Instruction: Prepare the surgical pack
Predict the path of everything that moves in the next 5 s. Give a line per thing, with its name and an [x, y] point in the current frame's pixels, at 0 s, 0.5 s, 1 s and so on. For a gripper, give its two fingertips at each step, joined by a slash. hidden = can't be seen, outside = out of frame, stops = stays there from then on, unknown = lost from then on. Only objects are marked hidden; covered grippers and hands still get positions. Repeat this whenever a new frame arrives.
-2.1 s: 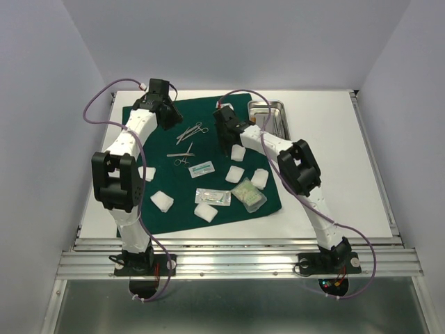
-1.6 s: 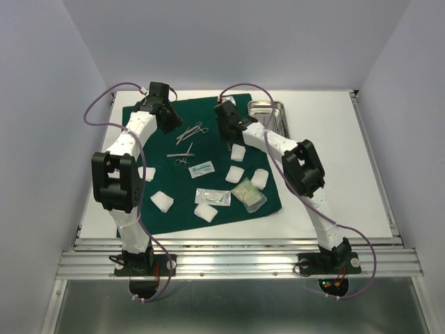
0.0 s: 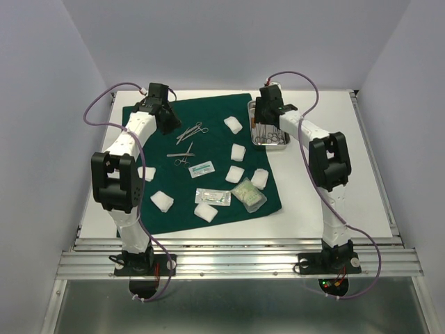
flat steel scalpel handle: [187, 132] [187, 132] [187, 132] [185, 134] [184, 135] [187, 141] [191, 147] stops
slim steel scalpel handle: [183, 136] [183, 136] [183, 135] [183, 133] [184, 131] [187, 137] [190, 142] stops
left gripper: [165, 134]/[181, 125] [171, 132]/[186, 126] [176, 131]/[189, 127] [176, 131]/[189, 128] [176, 131]/[189, 129] [169, 134]/[183, 132] [163, 137]/[177, 136] [158, 138]/[172, 136] [153, 139]/[168, 135] [148, 140]/[163, 134] [147, 140]/[162, 135]
right gripper: [257, 123]/[273, 126] [251, 123]/[267, 126] [245, 122]/[263, 125] [245, 122]/[263, 125] [245, 122]/[263, 125] [230, 130]/[246, 131] [215, 137]/[230, 136] [205, 141]/[218, 142] [197, 145]/[209, 148] [189, 149]/[200, 153] [189, 150]/[199, 154]

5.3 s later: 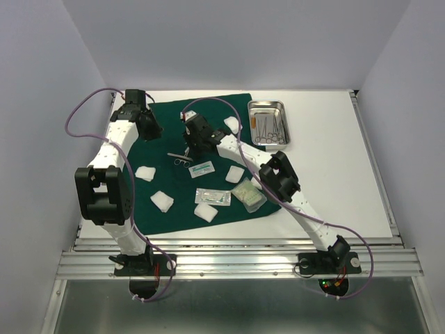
flat steel scalpel handle: [192, 148] [193, 144] [193, 144] [193, 144] [193, 143] [195, 133] [203, 125] [200, 130] [200, 136] [198, 138] [197, 138]
slim steel scalpel handle: [190, 145] [193, 138] [193, 138] [193, 138] [193, 138] [195, 132] [201, 125] [196, 130] [195, 137] [198, 141] [199, 142]
left gripper: [147, 140]/[162, 135] [147, 141]/[162, 136] [147, 141]/[162, 136] [146, 142]/[161, 136] [146, 143]/[161, 136] [146, 143]/[161, 136] [146, 143]/[161, 138] [146, 143]/[161, 138] [150, 143]/[165, 137] [165, 142]/[177, 134] [175, 143]/[185, 134]
right gripper: [189, 150]/[199, 154] [191, 147]/[197, 152] [192, 147]/[196, 151] [191, 147]/[195, 150] [191, 148]/[195, 150] [194, 139]/[197, 141] [202, 127]/[205, 130] [197, 131]/[200, 133] [196, 138]/[199, 139] [199, 142]/[202, 143] [200, 144]/[203, 145]

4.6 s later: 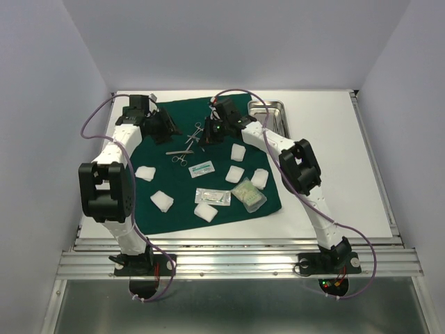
flat steel scalpel handle: [197, 138] [197, 138] [197, 138] [195, 137] [193, 137] [186, 132] [180, 131] [176, 132] [177, 131] [180, 129] [192, 130]
slim steel scalpel handle: [199, 142] [200, 142] [200, 142] [200, 142] [201, 143] [199, 141] [206, 139] [230, 119] [260, 122] [259, 130] [259, 130]
left gripper: [168, 142]/[179, 133] [177, 143]/[187, 134] [186, 141]/[193, 135] [188, 136]/[191, 133] [187, 136]/[189, 133] [177, 130]/[180, 127] [171, 127]/[173, 125] [166, 128]/[168, 126] [168, 129]/[170, 126] [170, 127]/[172, 125] [180, 130]/[182, 127]
right gripper: [200, 143]/[202, 144] [200, 144]/[203, 145] [200, 144]/[203, 145] [201, 144]/[203, 146] [201, 145]/[204, 147] [199, 143]/[202, 144] [205, 141]/[209, 142] [230, 122]/[233, 123] [258, 118]/[262, 119] [252, 127]/[265, 128] [231, 114]/[244, 120]

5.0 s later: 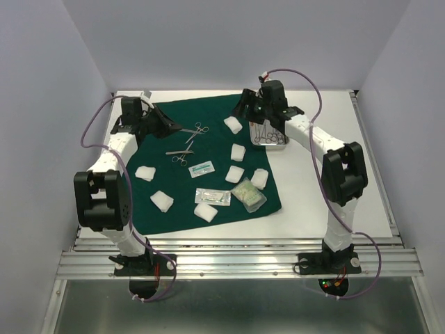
flat steel scalpel handle: [192, 131] [196, 118] [195, 118] [194, 121] [193, 120] [200, 123] [224, 124] [258, 121] [265, 125] stops
left gripper: [180, 130]/[181, 127] [185, 121]/[186, 118] [186, 121]/[186, 118] [186, 124]/[186, 120] [181, 127]/[186, 119] [168, 132]/[178, 118] [158, 132]/[170, 116] [154, 131]/[167, 115] [154, 131]/[168, 116] [153, 137]/[166, 122] [148, 149]/[162, 134]
right gripper: [233, 113]/[245, 119] [209, 117]/[217, 130] [199, 118]/[208, 130] [196, 118]/[200, 126] [194, 116]/[196, 120] [204, 116]/[206, 119] [228, 115]/[231, 118] [259, 113]/[263, 115] [258, 121]/[268, 122] [241, 127]/[257, 128] [222, 130]/[238, 130]

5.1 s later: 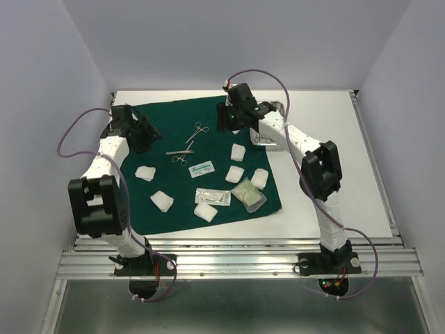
small steel scissors: [184, 154] [184, 154] [184, 154] [186, 154] [191, 153] [195, 152] [207, 154] [211, 154] [211, 154] [212, 154] [217, 152]
left gripper: [147, 151]/[161, 136] [168, 152]/[186, 147] [173, 152]/[191, 151] [177, 153]/[192, 152] [183, 150]/[194, 150] [190, 147]/[197, 147] [195, 146]/[207, 145] [187, 140]/[204, 136] [173, 141]/[193, 135] [161, 144]/[182, 137] [161, 144]/[182, 137]
right gripper: [218, 130]/[234, 130] [223, 135]/[239, 134] [226, 137]/[242, 136] [227, 137]/[243, 136] [227, 137]/[243, 136] [227, 136]/[243, 136] [227, 136]/[243, 136] [222, 136]/[238, 136] [216, 143]/[228, 142] [210, 151]/[218, 151] [214, 150]/[218, 149]

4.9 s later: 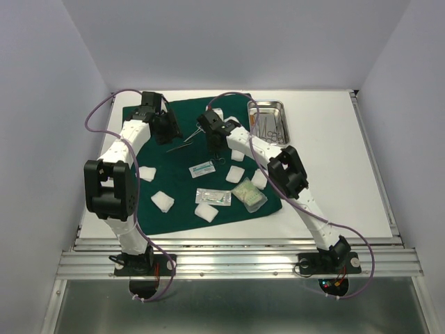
small steel scissors: [217, 152] [219, 148] [225, 142] [238, 132] [242, 129] [244, 128] [244, 128] [243, 129] [242, 130] stops
right gripper: [213, 151]/[218, 150] [216, 144]/[220, 144] [222, 134]/[227, 134] [235, 119]/[239, 119] [249, 112]/[258, 113] [248, 116]/[260, 117] [237, 127]/[250, 127] [236, 135]/[246, 134] [235, 138]/[244, 137] [233, 138]/[240, 138] [232, 138]/[238, 137]

